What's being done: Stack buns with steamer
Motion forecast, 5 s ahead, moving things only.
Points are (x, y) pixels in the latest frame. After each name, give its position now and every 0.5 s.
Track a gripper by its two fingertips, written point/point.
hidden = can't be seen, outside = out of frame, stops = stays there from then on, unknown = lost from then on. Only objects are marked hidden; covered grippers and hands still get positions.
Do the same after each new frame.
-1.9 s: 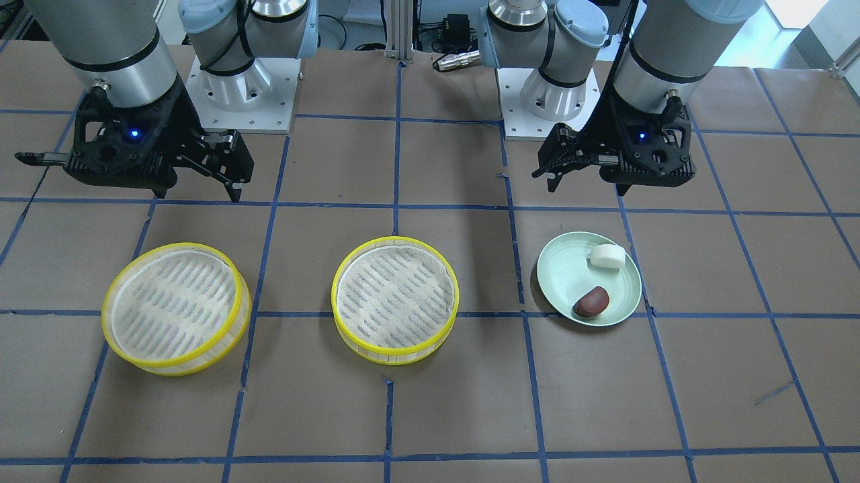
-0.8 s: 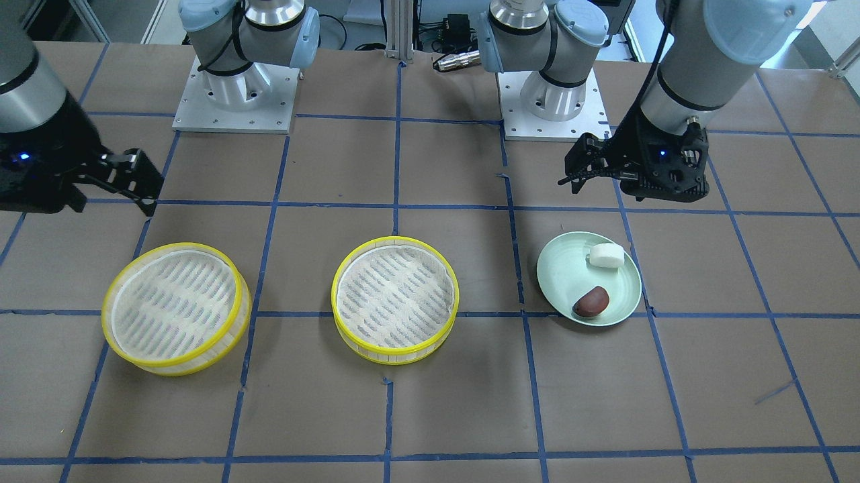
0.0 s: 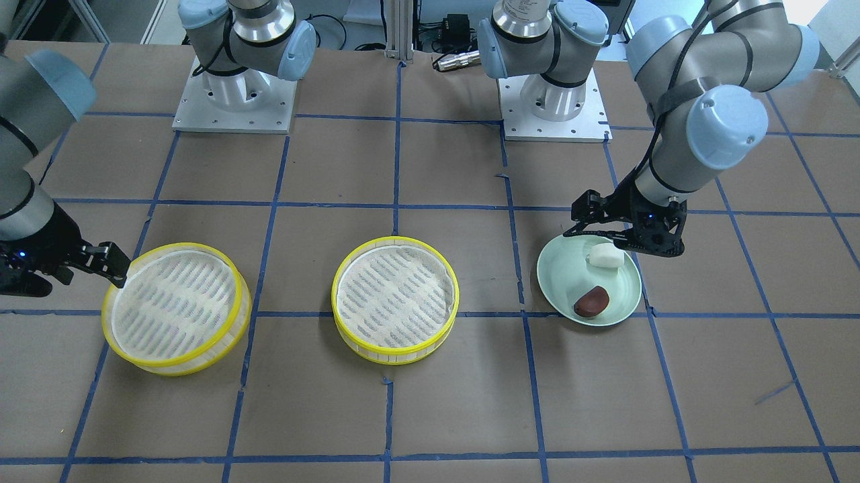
yellow-rimmed steamer tray: (176, 309) (176, 309) (174, 313) (170, 299) (177, 288) (194, 287) (200, 287) (202, 287) stops
white bun: (606, 255) (606, 255) (606, 255) (602, 255) (601, 255) (605, 257) hidden hidden (602, 260) (582, 258) hidden
robot's left gripper: (627, 242)/(580, 235) (628, 258)/(584, 252) (624, 261)/(586, 256) (613, 262)/(609, 262) (623, 257)/(622, 257) (627, 256)/(598, 253) (623, 257)/(586, 253) (610, 258)/(595, 256) (617, 257)/(613, 257) (564, 251)/(560, 250) (454, 279)/(450, 279)
robot's right gripper: (127, 293)/(80, 291) (131, 310)/(104, 309) (115, 310)/(110, 310) (97, 299)/(92, 299) (111, 283)/(105, 283) (134, 281)/(128, 281) stops

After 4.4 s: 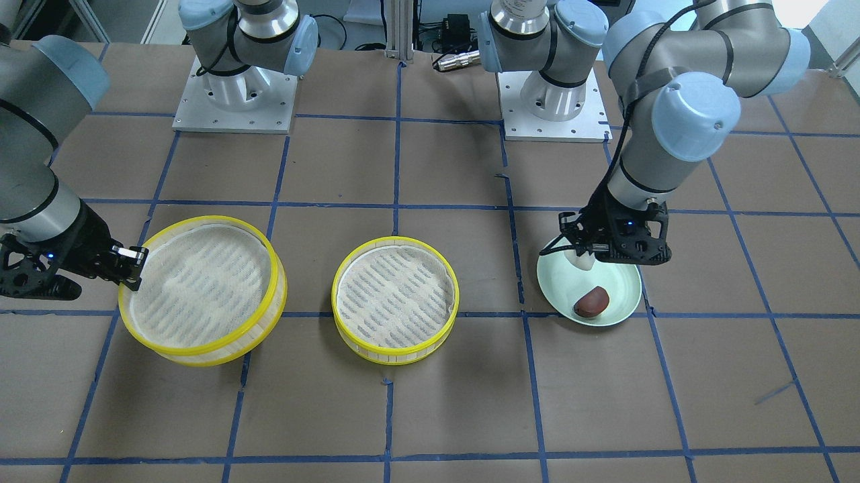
yellow-rimmed steamer tray: (203, 290) (206, 291) (209, 292) (224, 293) (275, 297) (320, 298) (353, 295) (387, 292) (393, 289) stops
white bun: (582, 258) hidden hidden hidden hidden (400, 319) hidden hidden hidden hidden hidden
dark brown bun: (591, 302) (591, 302) (591, 302) (591, 302) (591, 302) (591, 302) (592, 304) (593, 306) (595, 308) (580, 297) (559, 282)
robot's left gripper: (583, 251)/(579, 251) (476, 270)/(472, 270) (417, 294)/(409, 294) (432, 291)/(392, 291) (467, 298)/(416, 295) (589, 301)/(540, 292) (626, 295)/(581, 287) (622, 305)/(584, 298) (608, 304)/(597, 302) (613, 297)/(608, 296) (590, 272)/(585, 272)
robot's right gripper: (138, 284)/(133, 284) (138, 285)/(132, 284) (138, 285)/(133, 284) (155, 286)/(150, 286) (202, 287)/(196, 286) (265, 287)/(260, 287) (311, 282)/(306, 281) (327, 279)/(322, 278) (332, 276)/(327, 275) (333, 274)/(328, 273) (344, 274)/(308, 268)

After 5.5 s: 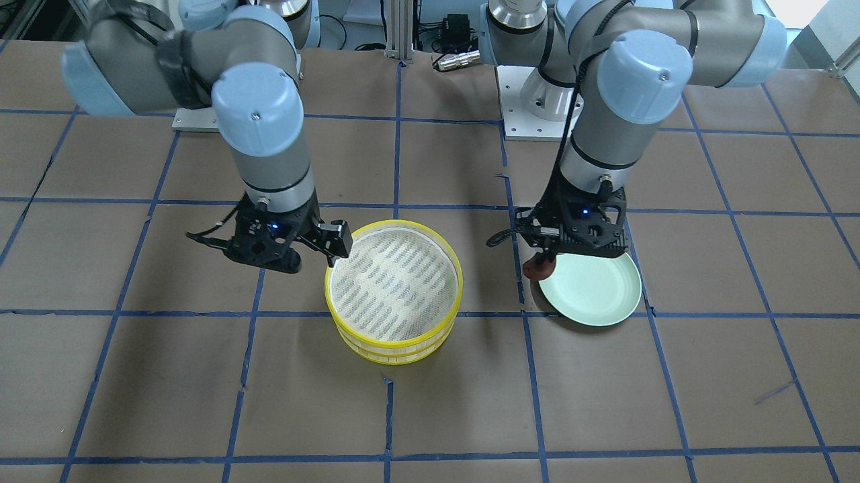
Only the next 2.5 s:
dark brown bun: (539, 267) (488, 268) (440, 270) (434, 271) (429, 273) (425, 274)
robot's left gripper: (516, 258)/(511, 257) (456, 266)/(451, 265) (455, 261)/(417, 260) (464, 258)/(410, 256) (533, 261)/(474, 251) (615, 203)/(552, 193)
robot's right gripper: (306, 238)/(248, 224) (268, 169)/(200, 159) (265, 176)/(193, 175) stops

